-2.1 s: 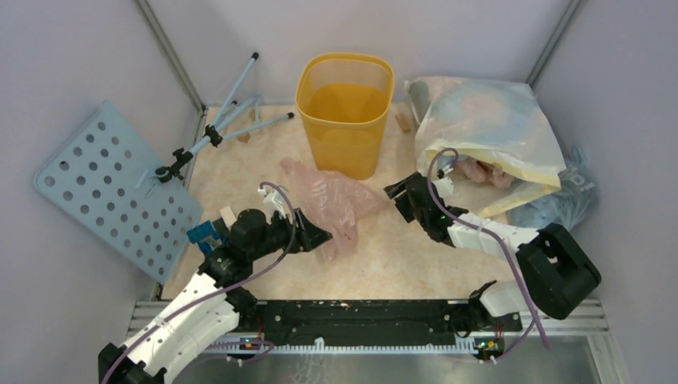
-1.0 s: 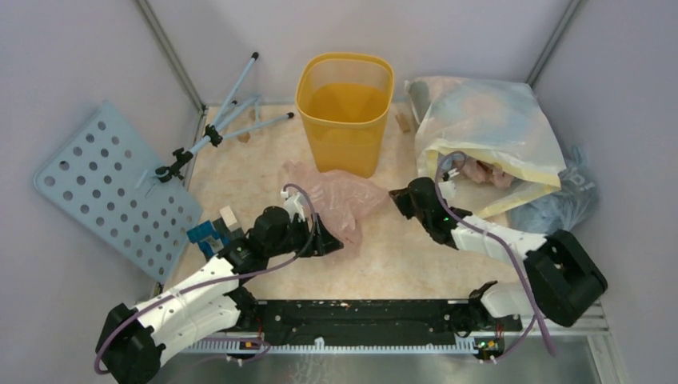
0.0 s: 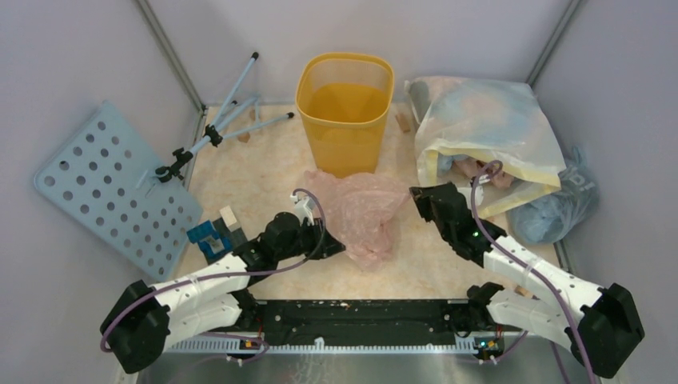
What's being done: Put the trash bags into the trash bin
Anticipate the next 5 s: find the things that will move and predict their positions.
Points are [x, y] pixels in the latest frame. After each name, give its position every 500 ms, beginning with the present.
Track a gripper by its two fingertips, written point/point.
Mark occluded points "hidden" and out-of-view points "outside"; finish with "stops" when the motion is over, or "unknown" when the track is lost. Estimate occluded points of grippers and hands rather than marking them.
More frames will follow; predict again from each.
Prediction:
pink plastic trash bag: [361, 214] [363, 215] [364, 215] [365, 215] [383, 207] [397, 200] [394, 208] [376, 222] [368, 208] [362, 201] [360, 201]
robot's left gripper: [342, 247]/[344, 246] [312, 226]/[313, 226] [291, 185]/[310, 184] [309, 237]/[323, 234] [313, 248]/[325, 243] [313, 202]/[329, 208] [354, 186]/[370, 202] [368, 179]/[380, 186] [352, 166]/[352, 166] [349, 169]/[349, 169] [346, 169]/[346, 169]
robot's right gripper: [412, 188]/[412, 188] [441, 186]/[441, 187] [446, 193]/[446, 193] [437, 197]/[437, 197] [424, 168]/[424, 169] [385, 146]/[385, 146] [377, 153]/[378, 153] [365, 160]/[366, 160] [396, 175]/[415, 176] [386, 211]/[408, 206] [381, 208]/[401, 204]

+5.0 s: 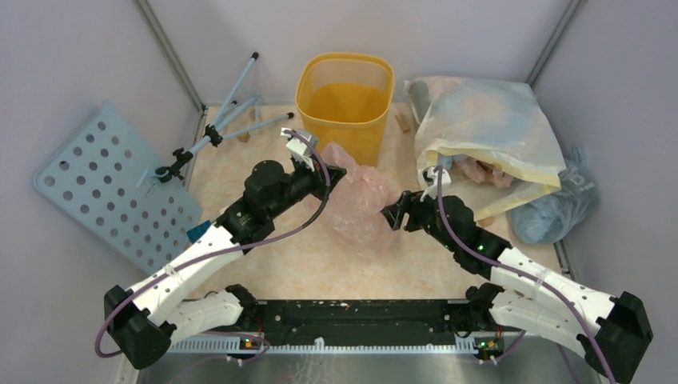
pink plastic trash bag: [360, 202] [345, 187] [339, 185] [329, 188] [334, 204] [360, 211] [374, 198] [386, 189] [386, 204] stops
robot's left gripper: [345, 170]/[345, 170] [311, 150]/[311, 150] [283, 147]/[283, 147] [275, 142]/[275, 142] [318, 144]/[318, 144] [372, 145]/[381, 148] [360, 135]/[385, 146] [325, 153]/[351, 167] [308, 194]/[334, 206] [294, 199]/[321, 204] [291, 202]/[314, 203]
robot's right gripper: [382, 208]/[400, 204] [412, 206]/[412, 206] [426, 217]/[426, 217] [402, 229]/[402, 229] [376, 263]/[376, 262] [368, 266]/[368, 266] [386, 239]/[387, 239] [412, 226]/[412, 226] [415, 223]/[440, 223] [357, 239]/[378, 219] [360, 224]/[362, 221]

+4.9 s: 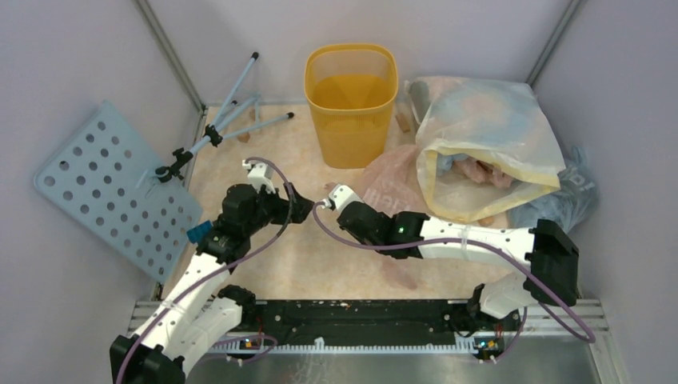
pink plastic trash bag: [390, 207] [393, 211] [399, 221] [405, 228] [405, 227] [403, 226] [390, 229] [373, 226] [371, 224] [355, 219] [326, 193]
robot's left gripper: [290, 202]/[313, 203] [301, 200]/[321, 206] [320, 201]/[337, 215] [327, 195]/[344, 215] [339, 198]/[351, 218] [353, 202]/[353, 202] [330, 199]/[330, 199] [331, 203]/[331, 203] [332, 196]/[332, 196] [340, 177]/[340, 177] [325, 138]/[325, 138]
robot's right gripper: [358, 226]/[363, 220] [377, 219]/[377, 219] [402, 217]/[403, 217] [412, 213]/[412, 213] [413, 214]/[413, 213] [411, 215]/[411, 215] [417, 200]/[421, 199] [393, 210]/[417, 196] [372, 222]/[373, 221] [355, 216]/[356, 216] [367, 213]/[367, 212]

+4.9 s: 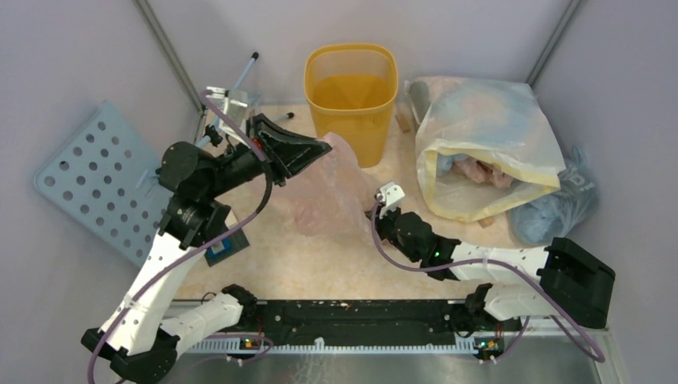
pink plastic trash bag: [326, 192] [327, 200] [334, 209] [331, 203] [348, 212] [338, 230] [348, 221] [366, 203] [376, 191] [379, 181] [365, 184]
robot's left gripper: [330, 142]/[330, 142] [335, 140]/[335, 140] [353, 147]/[353, 147] [354, 148]/[354, 148] [353, 151]/[353, 151] [365, 153]/[365, 153] [364, 138]/[364, 138] [361, 137]/[361, 137] [360, 138]/[360, 138] [360, 138]/[360, 138] [368, 124]/[368, 124]
robot's right gripper: [363, 213]/[363, 212] [360, 216]/[361, 215] [339, 215]/[339, 215] [341, 212]/[341, 211] [352, 209]/[353, 208] [337, 228]/[337, 227] [339, 235]/[341, 230] [377, 218]/[390, 209] [366, 229]/[392, 212] [370, 208]/[396, 194] [358, 218]/[358, 218]

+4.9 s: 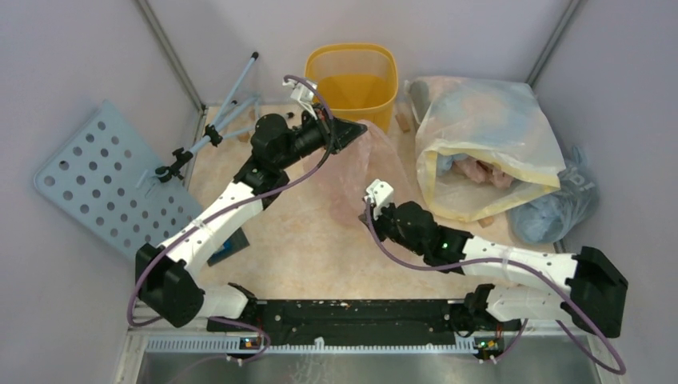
pink plastic trash bag: [366, 180] [360, 208] [378, 207] [383, 206] [385, 210] [388, 220] [390, 217] [388, 228] [385, 225] [386, 213] [387, 216]
robot's left gripper: [365, 126]/[365, 126] [381, 130]/[381, 130] [381, 134]/[381, 134] [378, 142]/[378, 142] [382, 147]/[382, 147] [383, 154]/[383, 154] [382, 156]/[382, 156] [393, 165]/[393, 165] [400, 168]/[400, 168] [398, 166]/[398, 166] [411, 170]/[411, 170]
robot's right gripper: [360, 215]/[360, 215] [353, 238]/[353, 238] [365, 242]/[378, 219] [401, 202]/[402, 202] [377, 200]/[378, 199] [369, 200]/[370, 200] [375, 204]/[376, 203] [358, 213]/[358, 213] [355, 204]/[355, 204] [356, 203]/[356, 203] [353, 195]/[353, 195]

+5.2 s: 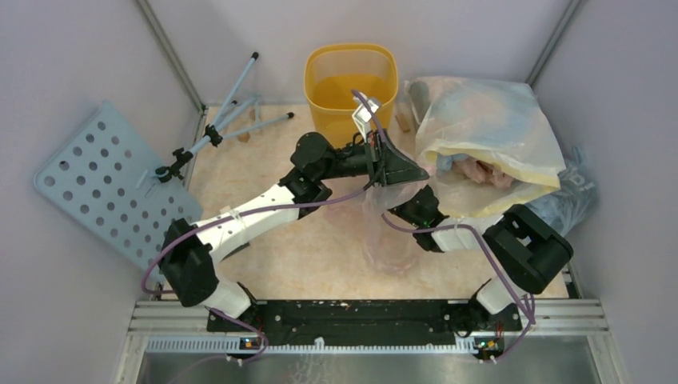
pink plastic trash bag: [388, 219] [386, 209] [385, 199] [384, 185] [390, 150] [396, 115] [388, 84] [377, 74] [367, 71] [361, 72] [362, 81]
robot's left gripper: [429, 172]/[429, 172] [419, 154]/[419, 154] [401, 148]/[401, 148] [353, 123]/[353, 123] [336, 104]/[336, 104] [326, 69]/[326, 69] [317, 31]/[317, 31] [311, 22]/[311, 22] [295, 27]/[295, 27] [304, 33]/[304, 33] [319, 44]/[319, 44]
robot's right gripper: [347, 189]/[348, 189] [356, 200]/[357, 199] [374, 202]/[374, 202] [375, 193]/[377, 192] [387, 157]/[389, 156] [380, 66]/[382, 66] [360, 32]/[361, 32] [352, 24]/[353, 24] [339, 61]/[340, 61] [340, 89]/[341, 89] [338, 89]/[340, 88]

